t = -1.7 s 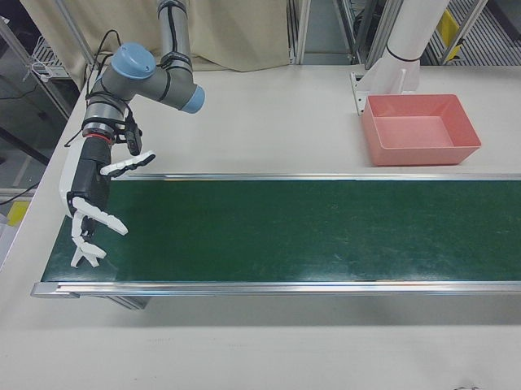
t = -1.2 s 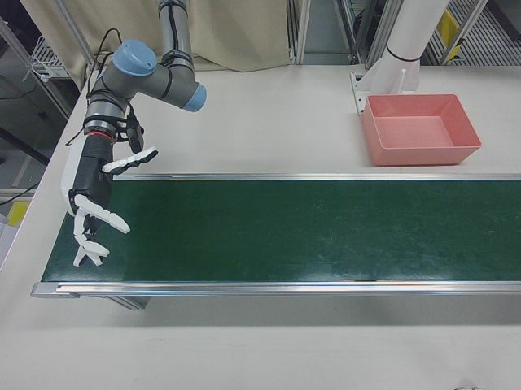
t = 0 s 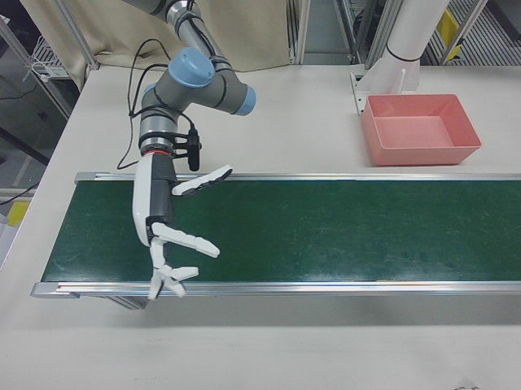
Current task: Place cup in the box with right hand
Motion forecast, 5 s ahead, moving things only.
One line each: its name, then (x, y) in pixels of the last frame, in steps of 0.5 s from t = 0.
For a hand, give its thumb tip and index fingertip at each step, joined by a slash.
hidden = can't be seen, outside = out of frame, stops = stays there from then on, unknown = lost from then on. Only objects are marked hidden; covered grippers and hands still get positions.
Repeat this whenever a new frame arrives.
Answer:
white five-fingered robot hand: (231, 169)/(218, 253) (289, 180)/(271, 253) (307, 184)/(289, 252) (313, 184)/(296, 250) (301, 171)/(285, 245) (299, 167)/(285, 244) (306, 172)/(297, 246) (313, 176)/(308, 248) (309, 182)/(301, 257) stops

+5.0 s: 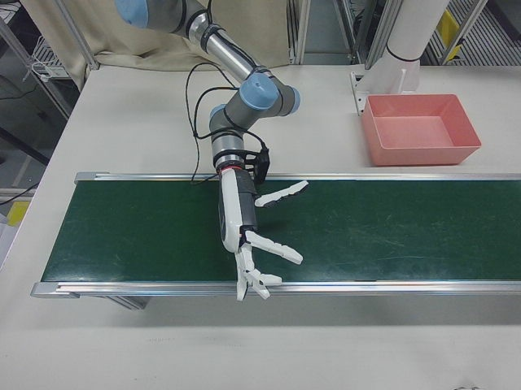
blue plastic cup: hidden hidden hidden hidden hidden hidden hidden (519, 229) (510, 228) (498, 227) (485, 227)
white five-fingered robot hand: (307, 183)/(301, 261) (309, 184)/(304, 260) (310, 185)/(306, 260) (313, 186)/(309, 260) (316, 187)/(311, 260) (318, 188)/(312, 260) (317, 189)/(311, 260) (316, 191)/(310, 261) (315, 192)/(308, 262) stops

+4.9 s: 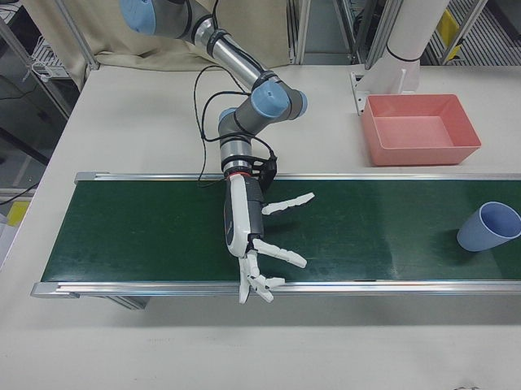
blue plastic cup: (489, 227) (472, 226) (455, 226) (438, 226) (420, 226) (402, 226) (384, 226) (367, 226) (349, 226) (331, 225) (320, 224)
white five-fingered robot hand: (313, 195)/(305, 264) (315, 195)/(308, 265) (317, 194)/(310, 265) (319, 194)/(313, 265) (324, 192)/(319, 263) (329, 190)/(325, 260) (331, 190)/(328, 259) (331, 190)/(327, 258) (331, 190)/(328, 258) (332, 190)/(329, 258) (332, 195)/(328, 254)

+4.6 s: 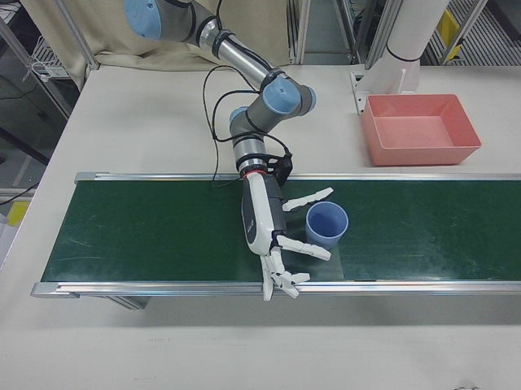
blue plastic cup: (326, 225) (318, 223) (314, 219) (340, 188) (367, 160) (393, 133) (420, 106) (432, 93) (435, 91) (434, 91) (409, 106)
white five-fingered robot hand: (332, 190)/(330, 258) (332, 197)/(328, 253) (335, 201)/(330, 246) (362, 170)/(363, 214) (384, 142)/(392, 182) (405, 116)/(418, 151) (425, 90)/(444, 119) (435, 73)/(454, 107) (438, 61)/(454, 107) (448, 62)/(453, 105) (449, 65)/(454, 105)

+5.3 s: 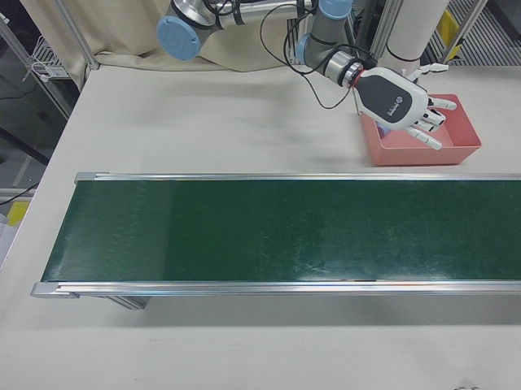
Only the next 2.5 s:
white five-fingered robot hand: (448, 67)/(456, 106) (358, 90)/(362, 151) (267, 113)/(268, 196) (196, 122)/(180, 202) (128, 129)/(93, 202) (93, 132)/(48, 202)

